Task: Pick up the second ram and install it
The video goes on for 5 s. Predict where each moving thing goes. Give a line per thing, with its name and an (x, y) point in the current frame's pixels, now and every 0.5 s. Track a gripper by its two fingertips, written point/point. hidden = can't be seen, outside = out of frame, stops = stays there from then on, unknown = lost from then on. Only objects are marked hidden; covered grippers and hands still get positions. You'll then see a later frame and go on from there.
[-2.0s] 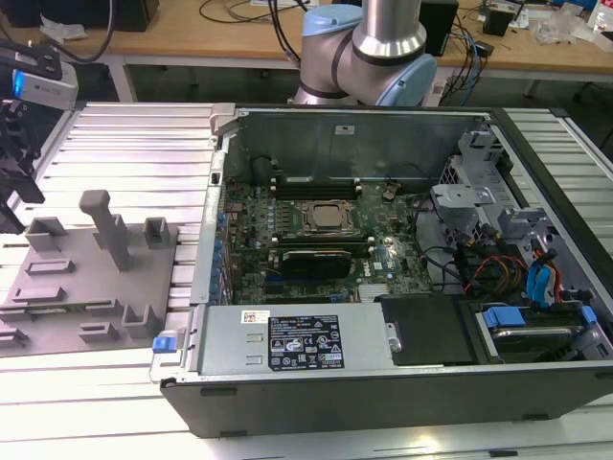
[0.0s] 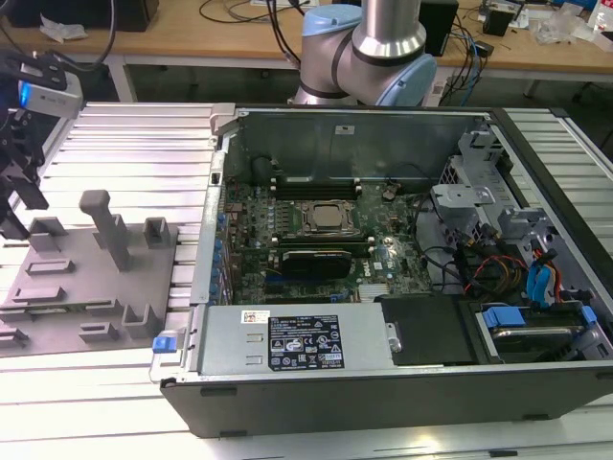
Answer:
gripper: (29, 215)/(11, 243) (31, 218)/(13, 246) (32, 221)/(14, 248) (31, 227)/(14, 255) (35, 236)/(20, 264) (39, 245)/(24, 273) (45, 254)/(30, 282) (47, 257)/(33, 285) (49, 260)/(35, 287) (52, 263)/(38, 290) (54, 266)/(41, 293)

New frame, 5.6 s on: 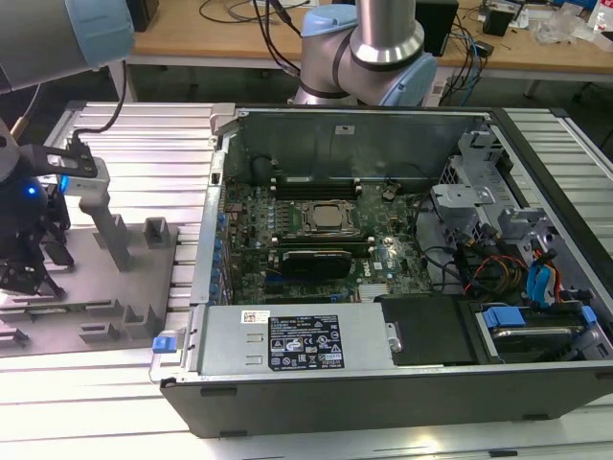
gripper: (57, 271)/(44, 298) (58, 281)/(46, 308) (56, 288)/(44, 315) (59, 297)/(47, 324) (60, 299)/(49, 326) (57, 308)/(53, 317) (55, 311)/(55, 314) (56, 311)/(55, 314) (55, 310)/(54, 313) (52, 308)/(51, 310) (50, 305)/(49, 308)

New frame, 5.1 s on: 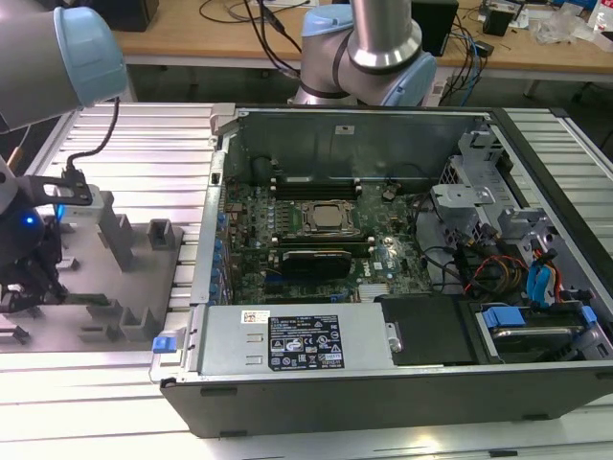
green RAM stick: (51, 299) (48, 295) (46, 292) (44, 289) (42, 285) (40, 282) (37, 278) (34, 273) (31, 266) (27, 260) (23, 254)
gripper: (50, 305)/(49, 307) (47, 300)/(45, 303) (45, 298)/(43, 300) (42, 294)/(41, 297) (39, 290)/(38, 292) (37, 287)/(36, 290) (33, 282)/(32, 285) (30, 278)/(29, 280) (27, 273)/(26, 276) (22, 266)/(21, 268) (17, 259)/(16, 262)

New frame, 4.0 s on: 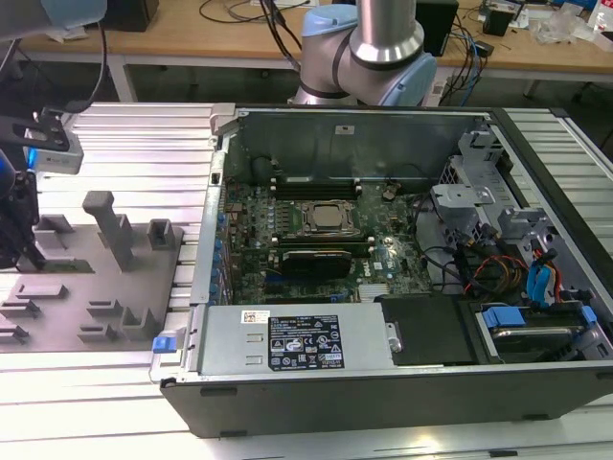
green RAM stick: (31, 266) (27, 260) (23, 254) (21, 250) (18, 244) (15, 239) (12, 233) (9, 226) (6, 219) (4, 212) (2, 205)
gripper: (27, 273)/(26, 276) (22, 266)/(21, 268) (17, 259)/(16, 262) (14, 255)/(13, 257) (11, 250)/(10, 252) (8, 244)/(6, 246) (4, 238)/(2, 240) (0, 232)/outside outside outside outside

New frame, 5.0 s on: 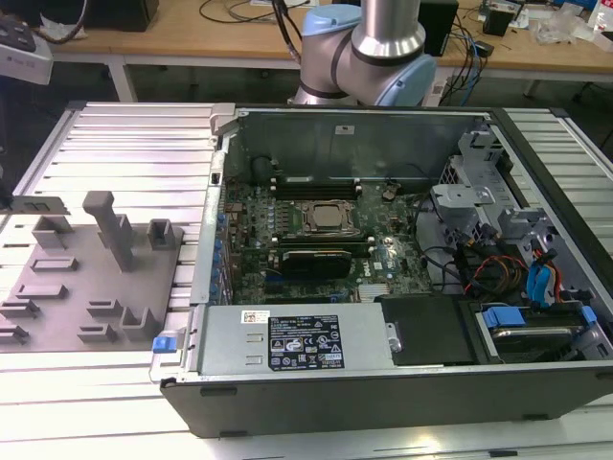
green RAM stick: (2, 205) (1, 183) (0, 160) (5, 147) (18, 147) (42, 147) (66, 147) (89, 146) (113, 146) (136, 146) (159, 146)
gripper: outside outside outside outside (8, 151)/(6, 153) (38, 151)/(37, 153) (57, 151)/(55, 153) (75, 150)/(73, 153) (101, 150)/(100, 153) (128, 150)/(127, 153) (150, 150)/(149, 153)

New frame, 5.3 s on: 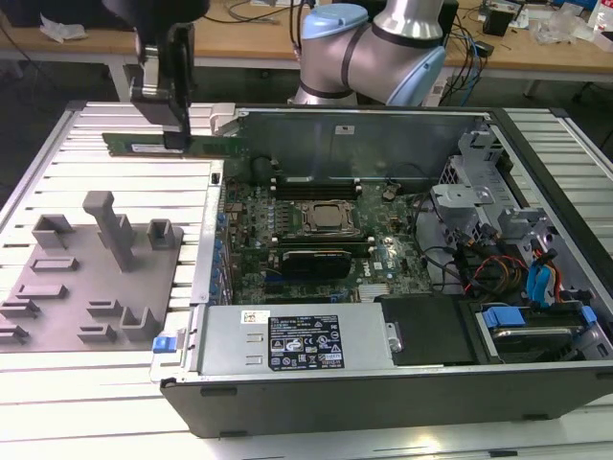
green RAM stick: (173, 146) (194, 146) (212, 146) (229, 146) (245, 145) (261, 144) (277, 143) (290, 142) (303, 142) (318, 141) (334, 141)
gripper: (164, 150)/(163, 152) (189, 150)/(189, 152) (208, 150)/(208, 152) (224, 150)/(224, 152) (242, 149)/(242, 151) (256, 147)/(256, 150) (268, 147)/(268, 149) (284, 146)/(284, 148) (297, 145)/(297, 147) (310, 145)/(310, 147) (330, 144)/(330, 146)

